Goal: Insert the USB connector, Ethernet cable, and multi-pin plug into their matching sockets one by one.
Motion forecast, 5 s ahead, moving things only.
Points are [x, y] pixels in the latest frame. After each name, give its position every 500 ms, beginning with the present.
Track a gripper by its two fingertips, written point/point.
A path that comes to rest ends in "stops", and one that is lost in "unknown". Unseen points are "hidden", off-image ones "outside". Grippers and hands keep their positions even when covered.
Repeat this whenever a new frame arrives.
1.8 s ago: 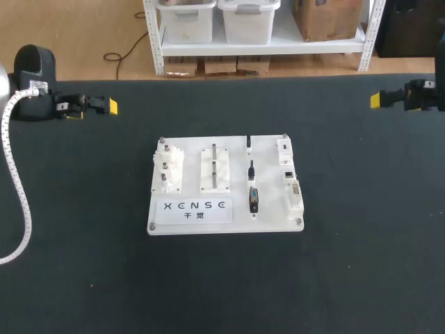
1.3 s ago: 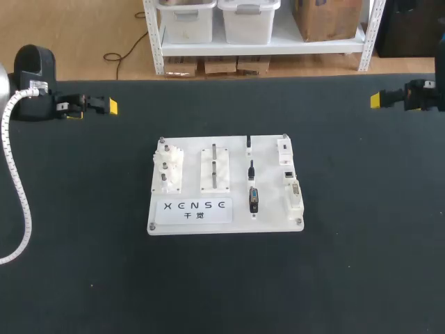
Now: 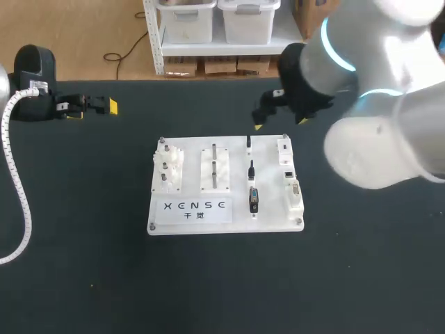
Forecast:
black USB connector: [249, 142] [249, 142] [249, 142] [249, 142] [249, 142] [249, 142] [249, 141] [253, 140] [265, 137] [277, 134] [284, 136]
robot's right gripper: [261, 125]/[298, 120] [238, 138]/[276, 132] [230, 142]/[268, 139] [226, 142]/[264, 141] [236, 143]/[253, 143] [241, 143]/[253, 143] [246, 142]/[251, 142] [247, 139]/[251, 139] [255, 133]/[259, 133] [274, 135]/[278, 135] [282, 135]/[286, 135]

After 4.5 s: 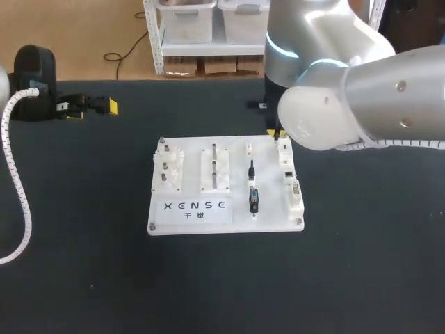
black USB connector: [277, 134] [284, 136] [288, 138] [287, 139] stops
robot's right gripper: [274, 135]/[278, 135] [282, 135]/[286, 135] [288, 138]/[291, 138] [285, 139]/[289, 139] [286, 141]/[290, 141] [286, 141]/[290, 141] [287, 144]/[291, 144] [289, 146]/[292, 146] [286, 145]/[290, 145] [273, 137]/[293, 137] [246, 136]/[285, 132]

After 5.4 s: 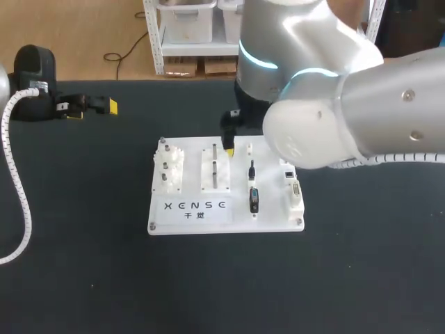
black Ethernet plug: [252, 170] [252, 170] [252, 170] [252, 170] [252, 170] [252, 170] [252, 170] [252, 170] [262, 167] [277, 161] [291, 161]
robot's right gripper: [235, 153]/[275, 147] [232, 166]/[272, 159] [232, 165]/[272, 158] [236, 166]/[276, 161] [235, 169]/[276, 165] [238, 174]/[273, 171] [246, 174]/[262, 173] [251, 174]/[257, 174] [248, 164]/[254, 164] [269, 158]/[275, 158] [290, 164]/[296, 164]

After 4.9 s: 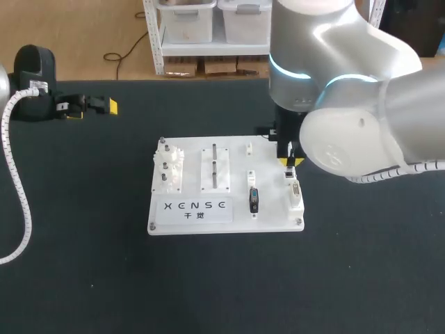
robot's right gripper: [288, 163]/[295, 163] [288, 166]/[295, 166] [289, 167]/[295, 167] [289, 166]/[295, 166] [288, 168]/[294, 168] [290, 171]/[296, 171] [290, 172]/[297, 172] [287, 169]/[300, 170] [259, 155]/[302, 157] [240, 184]/[284, 181] [237, 202]/[281, 199]

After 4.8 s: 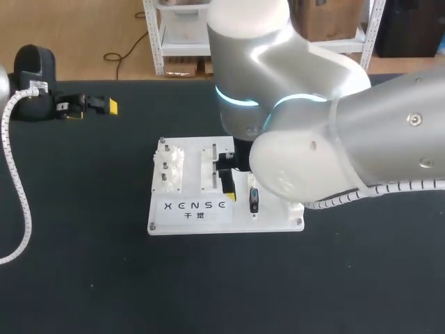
black multi-pin plug: [254, 200] [254, 200] [254, 200] [254, 196] [263, 189] [277, 180] [287, 176] [290, 178] [294, 181] stops
robot's right gripper: [239, 198]/[283, 194] [235, 204]/[278, 201] [248, 203]/[264, 202] [252, 201]/[260, 200] [255, 188]/[263, 187] [274, 177]/[283, 177] [287, 180]/[295, 179] [291, 181]/[300, 181] [293, 184]/[301, 184] stops

